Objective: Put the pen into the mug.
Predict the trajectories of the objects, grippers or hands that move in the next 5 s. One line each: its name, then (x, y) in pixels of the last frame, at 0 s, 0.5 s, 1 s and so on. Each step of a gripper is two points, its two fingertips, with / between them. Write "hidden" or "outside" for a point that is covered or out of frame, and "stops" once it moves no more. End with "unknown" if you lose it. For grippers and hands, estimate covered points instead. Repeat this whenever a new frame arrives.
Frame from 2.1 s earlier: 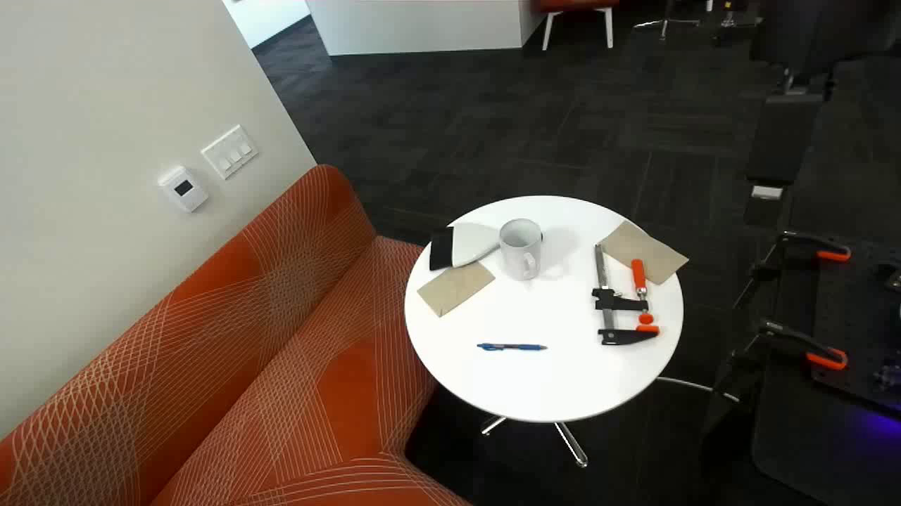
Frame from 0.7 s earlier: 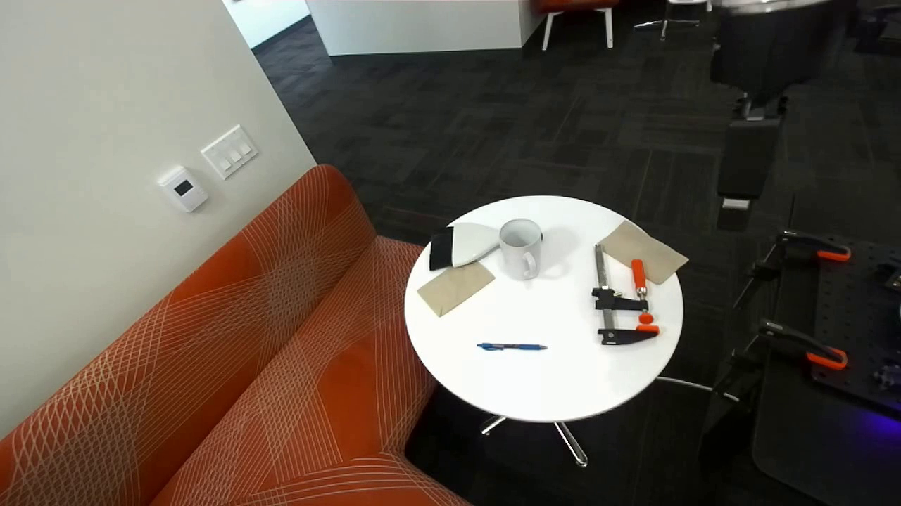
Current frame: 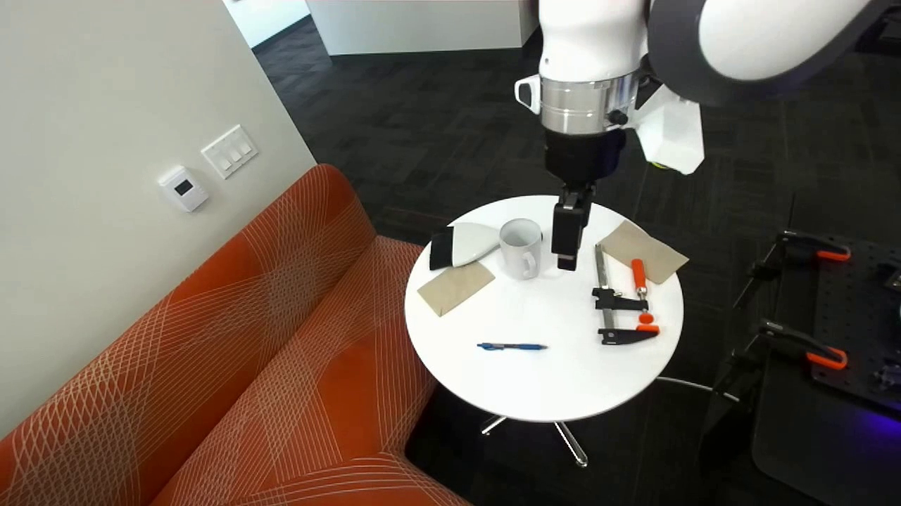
gripper: (579, 221)/(568, 263) (569, 228)/(557, 270) (559, 222)/(552, 265) (539, 248)/(534, 290) (518, 277)/(516, 318) (504, 303)/(506, 343) (497, 315)/(499, 354) (492, 320)/(493, 357) (494, 324)/(495, 360) (497, 325)/(497, 358) (495, 331)/(495, 343)

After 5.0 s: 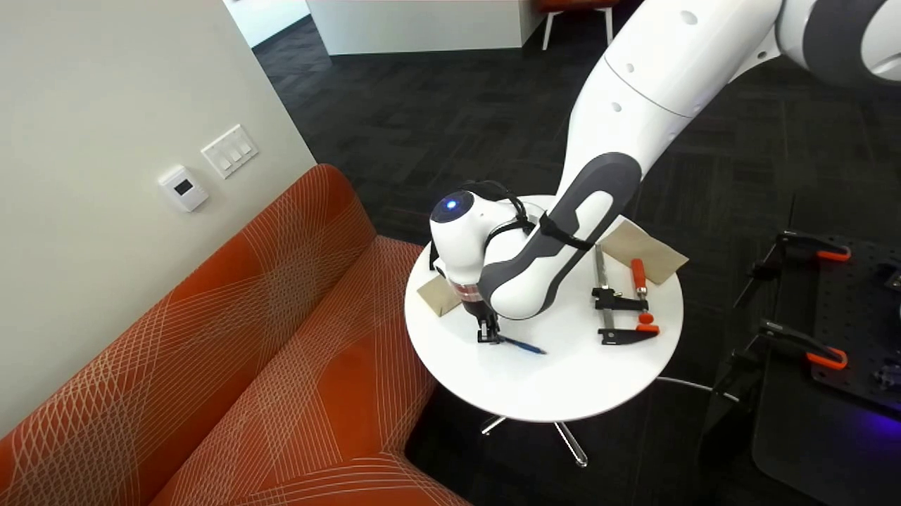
blue pen: (512, 343) (505, 335) (501, 313) (497, 290) (494, 267) (486, 257) (477, 246) (472, 237) hidden hidden hidden
gripper: (495, 331)/(495, 343) (487, 331)/(487, 338) (467, 305)/(465, 312) (466, 268)/(463, 275) (473, 260)/(471, 268) (472, 256)/(469, 263) (465, 233)/(461, 239) (468, 207)/(462, 213) (481, 177)/(474, 182) (491, 169)/(484, 172) (499, 173)/(491, 176)

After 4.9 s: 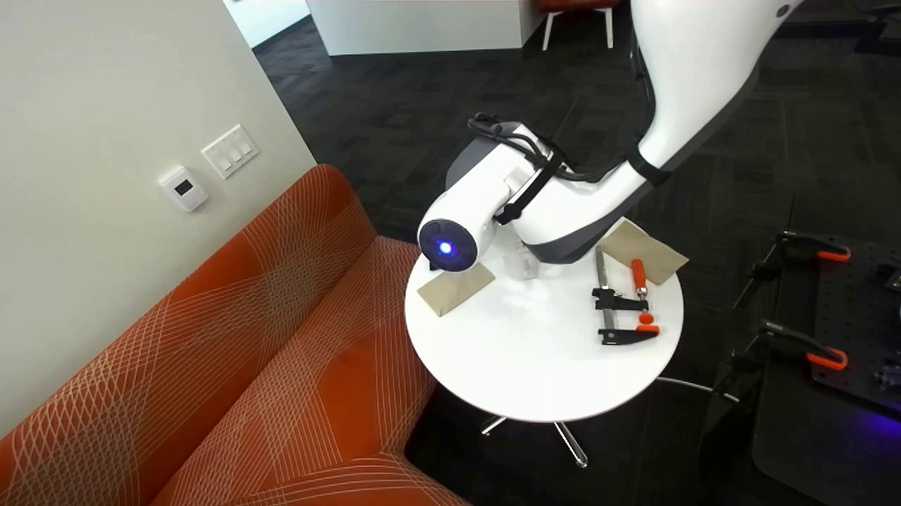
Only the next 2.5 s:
gripper: (498, 172)/(490, 175) (506, 181)/(498, 183) (508, 190)/(501, 192) (510, 205)/(504, 206) (519, 217)/(503, 222) (521, 194)/(482, 205)

